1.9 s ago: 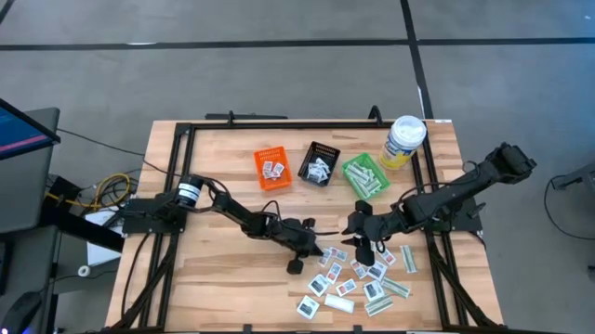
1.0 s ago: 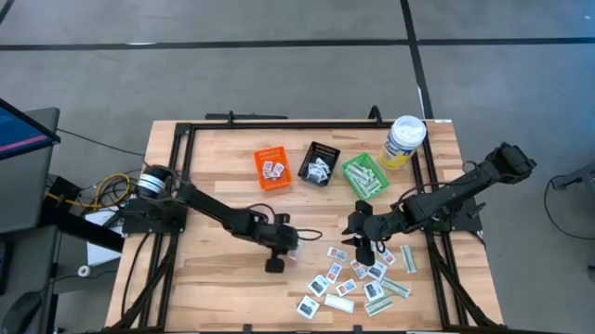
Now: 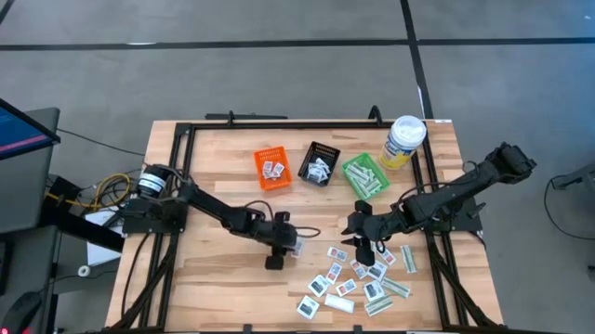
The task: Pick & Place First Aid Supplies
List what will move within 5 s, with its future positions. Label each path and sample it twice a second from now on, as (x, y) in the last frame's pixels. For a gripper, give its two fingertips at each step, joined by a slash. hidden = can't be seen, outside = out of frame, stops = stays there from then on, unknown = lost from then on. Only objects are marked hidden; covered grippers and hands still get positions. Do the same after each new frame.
small red-and-white packet: (297, 248) (295, 244) (293, 240) (294, 238) (290, 238) (288, 238) (287, 237) (284, 221) (281, 202) (278, 182) hidden
robot's left gripper: (292, 245)/(291, 252) (287, 238)/(287, 238) (288, 238)/(287, 245) (287, 242)/(287, 246) (286, 242)/(286, 242) (287, 239)/(287, 244) (283, 238)/(281, 250) (285, 238)/(283, 246) (286, 242)/(286, 242) (280, 190)/(280, 190) (271, 172)/(272, 175)
robot's right gripper: (341, 242)/(342, 234) (341, 242)/(342, 234) (341, 241)/(341, 234) (341, 241)/(341, 234) (338, 240)/(338, 233) (313, 237)/(313, 230) (304, 239)/(304, 233) stops

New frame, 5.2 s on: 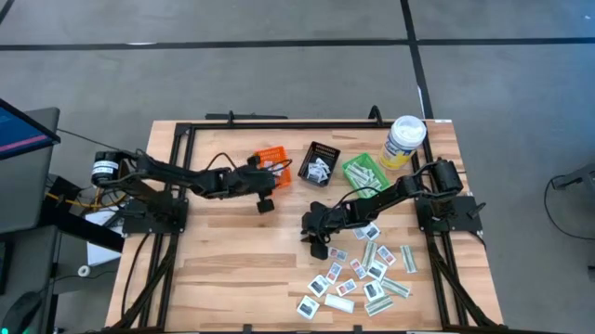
small red-and-white packet: (337, 253) (337, 253) hidden hidden hidden (299, 218) (296, 213) (296, 212) (297, 214) (297, 218) (295, 226)
robot's left gripper: (279, 178)/(280, 184) (288, 230)/(286, 237) (286, 239)/(284, 245) (286, 239)/(284, 245) (286, 239)/(284, 245) (290, 220)/(292, 227) (292, 210)/(295, 216) (295, 211)/(296, 217) (296, 213)/(296, 214) (295, 218)/(295, 218) (298, 228)/(298, 229)
robot's right gripper: (301, 240)/(301, 234) (300, 240)/(300, 234) (333, 252)/(335, 245) (337, 253)/(339, 247) (335, 247)/(335, 246) (299, 217)/(299, 217) (301, 215)/(301, 215) (300, 215)/(300, 215) (300, 215)/(300, 215) (299, 224)/(300, 217) (294, 236)/(295, 227)

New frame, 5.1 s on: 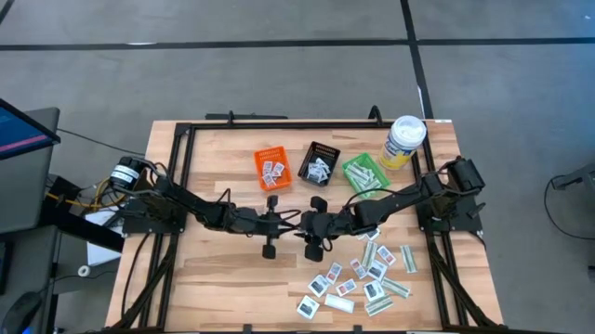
small red-and-white packet: (295, 228) (294, 227) (294, 227) (294, 227) (295, 227) (295, 227) (289, 214) (279, 186) (274, 174) stops
robot's left gripper: (298, 228)/(298, 229) (297, 229)/(297, 230) (297, 229)/(297, 230) (297, 229)/(297, 229) (296, 228)/(296, 229) (297, 227)/(297, 227) (291, 218)/(291, 218) (278, 175)/(278, 175) (271, 165)/(275, 169) (288, 204)/(289, 210) (286, 230)/(286, 237)
robot's right gripper: (294, 235)/(295, 228) (298, 234)/(298, 234) (301, 235)/(301, 235) (302, 236)/(302, 236) (301, 236)/(301, 235) (304, 237)/(304, 236) (304, 238)/(305, 234) (304, 237)/(304, 234) (304, 237)/(304, 234) (303, 236)/(304, 230) (332, 264)/(333, 253)

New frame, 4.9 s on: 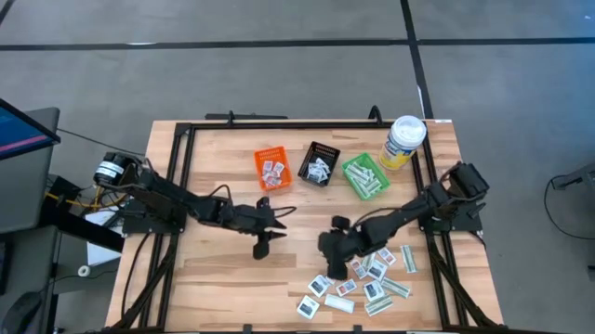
small red-and-white packet: (334, 272) (334, 272) (334, 273) (334, 274) (333, 274) (332, 274) (329, 281) stops
robot's right gripper: (323, 257)/(324, 246) (333, 272)/(334, 262) (336, 273)/(337, 263) (333, 270)/(334, 260) (334, 271)/(335, 261) (336, 269)/(336, 268) (332, 272)/(332, 272) (328, 275)/(328, 275) (330, 286)/(327, 277) (328, 288)/(325, 278) (329, 283)/(328, 281)

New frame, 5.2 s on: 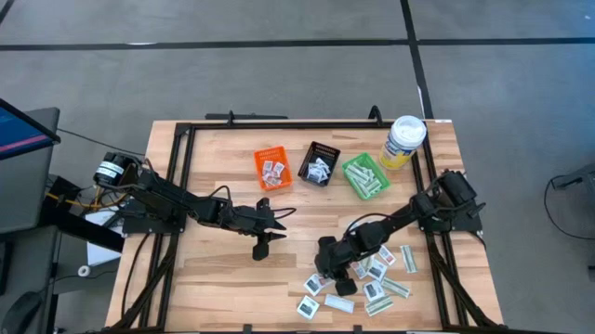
small red-and-white packet: (324, 280) (315, 256) (299, 218) (293, 216) (289, 215) (288, 214) (290, 211) (277, 181) (274, 174) stops
robot's left gripper: (286, 230)/(286, 236) (286, 230)/(286, 236) (287, 217)/(288, 223) (288, 213)/(289, 218) (288, 213)/(289, 218) (288, 216)/(288, 216) (288, 214)/(288, 214) (276, 176)/(276, 176) (271, 173)/(273, 175) (273, 174)/(275, 177) (291, 189)/(292, 191)
robot's right gripper: (327, 282)/(327, 281) (316, 256)/(316, 256) (300, 215)/(300, 215) (296, 214)/(296, 214) (292, 214)/(292, 214) (291, 214)/(291, 214) (293, 219)/(294, 214) (297, 228)/(299, 220) (297, 227)/(298, 219) (297, 227)/(298, 220) (298, 243)/(298, 235)

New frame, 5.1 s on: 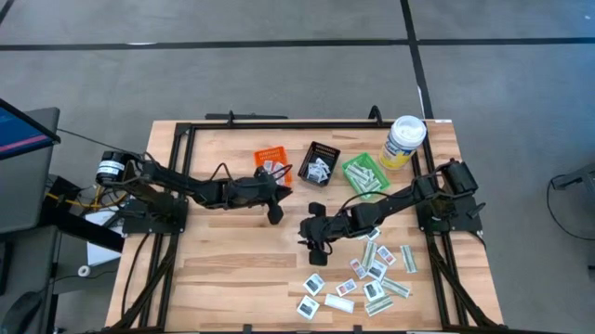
square white packet with dark label: (314, 284) (314, 284) (314, 284) (314, 284) (315, 288) (314, 285) (315, 233) (316, 170) stops
robot's right gripper: (299, 243)/(299, 235) (314, 271)/(312, 263) (316, 279)/(316, 271) (317, 280)/(316, 272) (316, 283)/(316, 275) (318, 280)/(317, 279) (321, 260)/(321, 260) (320, 176)/(320, 176) (322, 168)/(324, 165) (314, 180)/(317, 175) (321, 259)/(321, 253)

